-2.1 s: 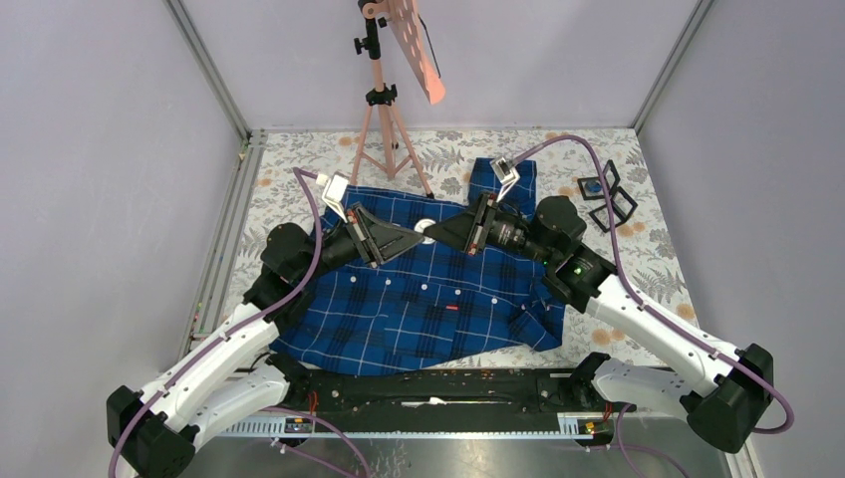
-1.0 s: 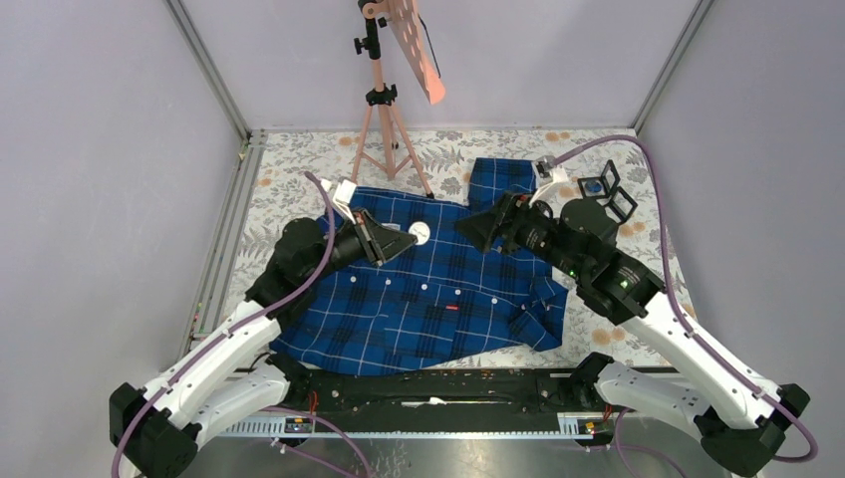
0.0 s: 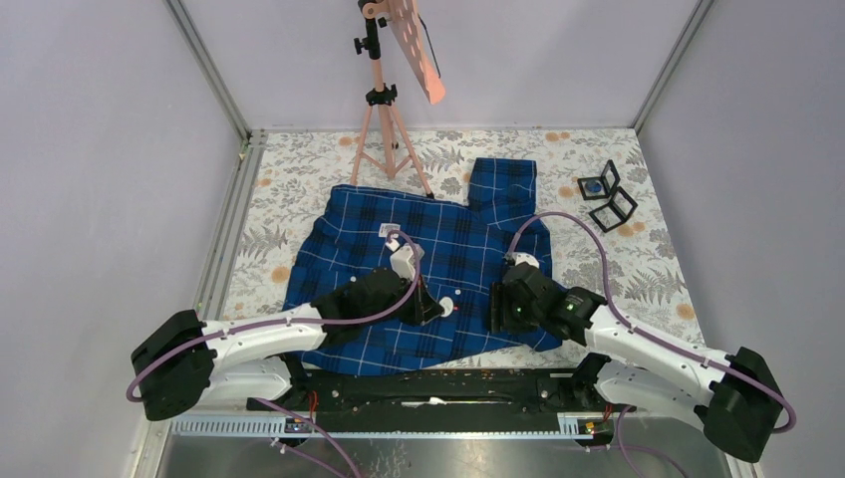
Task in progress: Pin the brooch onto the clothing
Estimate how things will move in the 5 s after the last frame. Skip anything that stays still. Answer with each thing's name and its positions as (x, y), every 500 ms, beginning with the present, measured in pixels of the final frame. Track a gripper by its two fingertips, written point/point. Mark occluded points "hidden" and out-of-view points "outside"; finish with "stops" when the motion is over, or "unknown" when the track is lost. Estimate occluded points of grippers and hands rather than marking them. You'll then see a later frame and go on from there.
white round brooch: (445, 306) (448, 308) (451, 310) (456, 313) (464, 317) stops
robot's left gripper: (443, 309)/(443, 309) (444, 309)/(444, 309) (451, 312)/(451, 312) (455, 314)/(455, 314) (465, 319)/(465, 319) stops
robot's right gripper: (485, 325)/(506, 324) (492, 326)/(496, 326) (490, 323)/(495, 323) (492, 324)/(492, 324) (489, 319)/(489, 319) (481, 315)/(481, 315) (473, 321)/(473, 321) (468, 328)/(468, 328) (468, 316)/(485, 314) (480, 321)/(498, 318) (470, 327)/(481, 323)

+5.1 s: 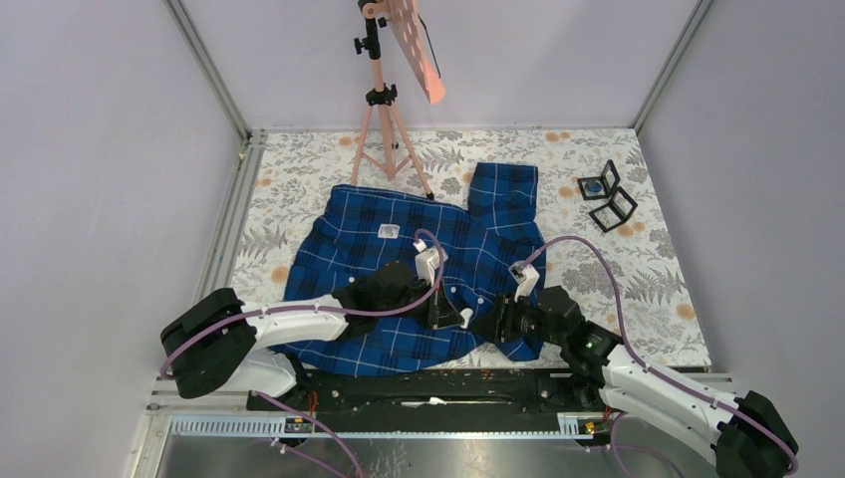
white round brooch: (465, 318) (465, 321) (464, 331) (463, 339) (462, 342) (463, 344) (464, 346) (465, 345) (464, 336) stops
robot's left gripper: (465, 321)/(465, 321) (465, 325)/(465, 325) (463, 334)/(463, 334) (462, 343)/(462, 343) (462, 344)/(462, 344) (462, 348)/(462, 348) (463, 350)/(463, 350) (464, 350)/(464, 350) (462, 340)/(462, 340) stops
robot's right gripper: (470, 327)/(479, 323) (469, 329)/(475, 326) (468, 338)/(471, 336) (465, 344)/(469, 342) (465, 343)/(469, 341) (464, 348)/(467, 347) (464, 351)/(468, 350) (464, 351)/(468, 349) (469, 340)/(478, 333) (471, 337)/(477, 334) (467, 338)/(471, 336)

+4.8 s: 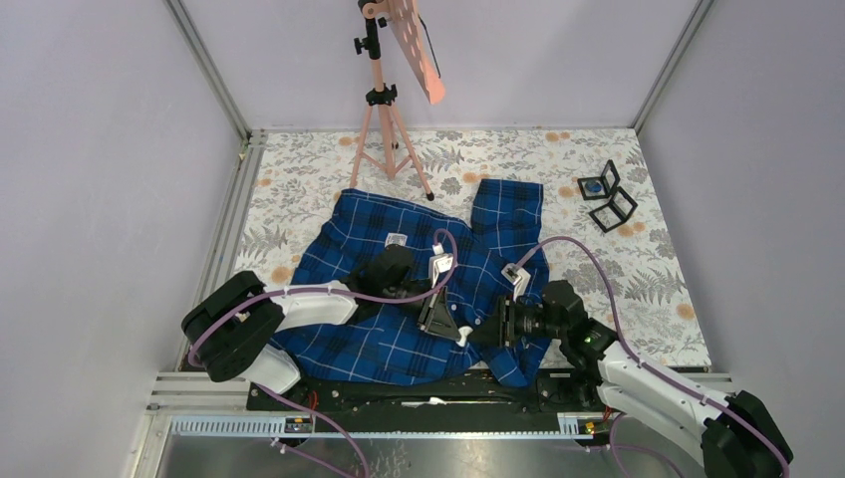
robot's left gripper: (463, 338)/(463, 338) (463, 337)/(463, 337) (464, 335)/(464, 335) (464, 334)/(464, 334) (463, 335)/(463, 335) (463, 335)/(463, 335) (465, 331)/(465, 331) (463, 330)/(463, 330) (450, 318)/(462, 338) (377, 240)/(403, 248) (343, 242)/(372, 244)
robot's right gripper: (468, 338)/(473, 335) (469, 338)/(474, 334) (471, 339)/(475, 336) (467, 337)/(471, 335) (466, 337)/(470, 336) (466, 335)/(469, 335) (469, 329)/(472, 329) (472, 327)/(479, 327) (503, 277)/(533, 278) (549, 227)/(581, 230) (565, 191)/(588, 185)

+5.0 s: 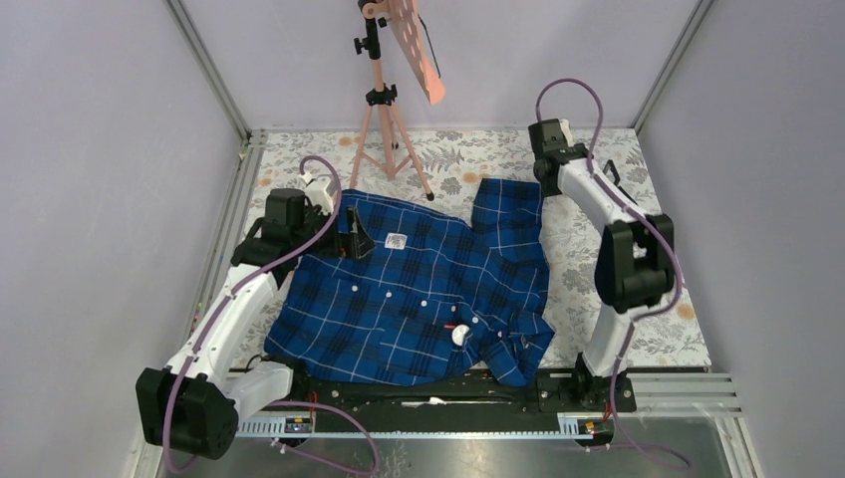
robot's right gripper: (564, 192)/(588, 187) (582, 187)/(598, 178) (583, 181)/(595, 173) (582, 185)/(592, 178) (583, 184)/(592, 177) (586, 185)/(595, 179) (588, 187)/(596, 181) (590, 188)/(597, 183) stops

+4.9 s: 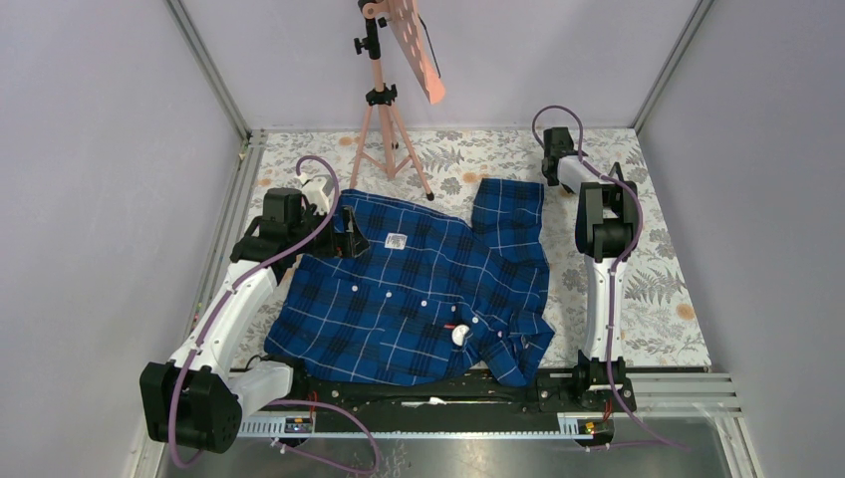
round brooch with blue face and white back: hidden hidden hidden hidden (463, 284) (450, 321) (446, 331) (446, 326) (437, 285) (430, 279) (431, 280)
robot's left gripper: (339, 243)/(369, 245) (339, 243)/(368, 244) (344, 243)/(372, 245) (366, 246)/(389, 249) (416, 290)/(429, 302) (433, 316)/(439, 326) (441, 331)/(442, 334) (442, 327)/(442, 327) (435, 289)/(435, 289) (429, 282)/(429, 282) (430, 283)/(430, 283)
robot's right gripper: (595, 188)/(597, 186) (600, 186)/(601, 185) (607, 172)/(608, 171) (539, 210)/(540, 210) (472, 279)/(472, 278) (457, 317)/(457, 317) (452, 327)/(452, 327) (448, 320)/(453, 314) (436, 288)/(442, 284) (436, 277)/(437, 274) (436, 279)/(436, 278)

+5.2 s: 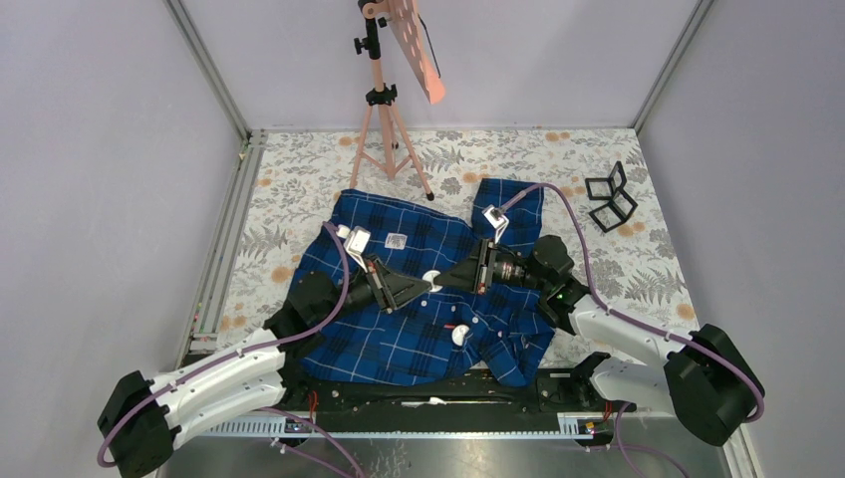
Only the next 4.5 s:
round brooch with blue face and white back: (432, 280) (433, 283) (434, 286) (434, 282) (433, 279) (433, 285) (436, 295) (436, 297) (432, 285) (437, 274)
robot's right gripper: (435, 280)/(436, 280) (435, 284)/(436, 284) (438, 287)/(442, 283) (449, 279)/(455, 273) (439, 279)/(440, 278) (441, 287)/(441, 287) (442, 295)/(442, 295) (442, 297)/(442, 297) (452, 280)/(463, 276) (481, 287)/(498, 288)

